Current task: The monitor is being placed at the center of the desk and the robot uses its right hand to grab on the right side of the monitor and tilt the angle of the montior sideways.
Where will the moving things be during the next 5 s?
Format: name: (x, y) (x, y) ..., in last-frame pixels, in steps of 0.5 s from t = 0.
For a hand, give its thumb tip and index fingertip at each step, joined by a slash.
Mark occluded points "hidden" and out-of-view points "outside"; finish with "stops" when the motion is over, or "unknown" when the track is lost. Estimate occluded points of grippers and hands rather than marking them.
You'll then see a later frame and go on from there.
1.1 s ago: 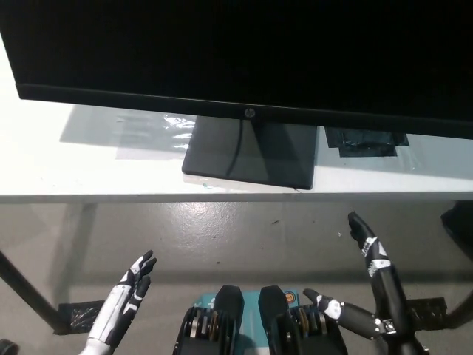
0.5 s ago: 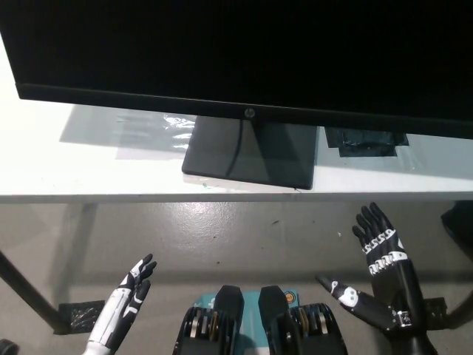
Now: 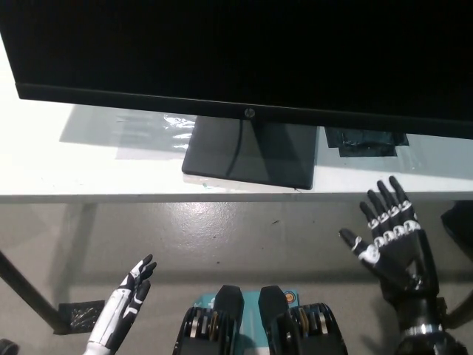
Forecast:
right robot hand: (341, 231)/(392, 177) (377, 181)/(410, 149) (389, 156)/(402, 140) (387, 146)/(390, 136) (387, 139)/(390, 132) (389, 136)/(391, 129) (391, 135)/(391, 122) (392, 124)/(390, 109) (394, 143)/(395, 124) (375, 149)/(382, 133) (378, 127)/(389, 112)

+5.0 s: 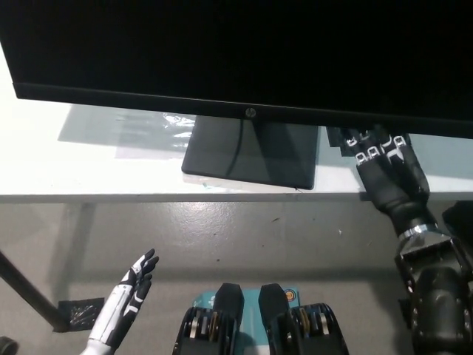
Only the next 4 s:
right robot hand: (378, 127)/(389, 112) (378, 109)/(383, 117) (374, 103)/(377, 112) (369, 95)/(371, 105) (370, 86)/(370, 96) (371, 93)/(373, 100) (380, 157)/(390, 142) (388, 268)/(417, 205) (343, 290)/(389, 208)

